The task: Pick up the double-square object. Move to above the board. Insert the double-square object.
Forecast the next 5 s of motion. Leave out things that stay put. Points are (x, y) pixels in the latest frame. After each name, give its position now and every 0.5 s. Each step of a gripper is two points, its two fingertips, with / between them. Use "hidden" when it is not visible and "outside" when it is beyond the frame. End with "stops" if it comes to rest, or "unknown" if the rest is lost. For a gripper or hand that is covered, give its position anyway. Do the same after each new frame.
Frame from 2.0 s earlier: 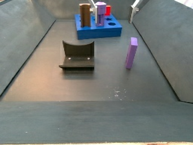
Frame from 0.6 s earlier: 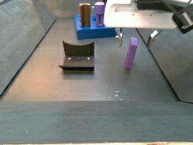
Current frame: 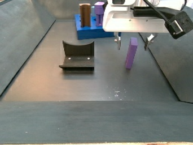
purple double-square block: (131, 53) (133, 53) (132, 51) (132, 51) (133, 42) (139, 26) (145, 11) (149, 4) hidden hidden hidden
gripper: (120, 49)/(144, 49) (125, 49)/(140, 50) (127, 47)/(137, 47) (126, 47)/(137, 47) (128, 37)/(139, 38) (134, 21)/(145, 21) (140, 2)/(152, 2) outside outside outside outside

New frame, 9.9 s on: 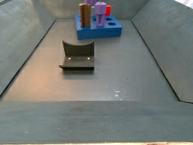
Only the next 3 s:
purple double-square block: (91, 1) (88, 3) (86, 6) (85, 9) (85, 11) (85, 13) (84, 14)
gripper: outside outside (85, 4)/(85, 6) (83, 5)/(83, 7) (84, 5)/(85, 7) (85, 6)/(86, 8) (83, 8)/(84, 11)

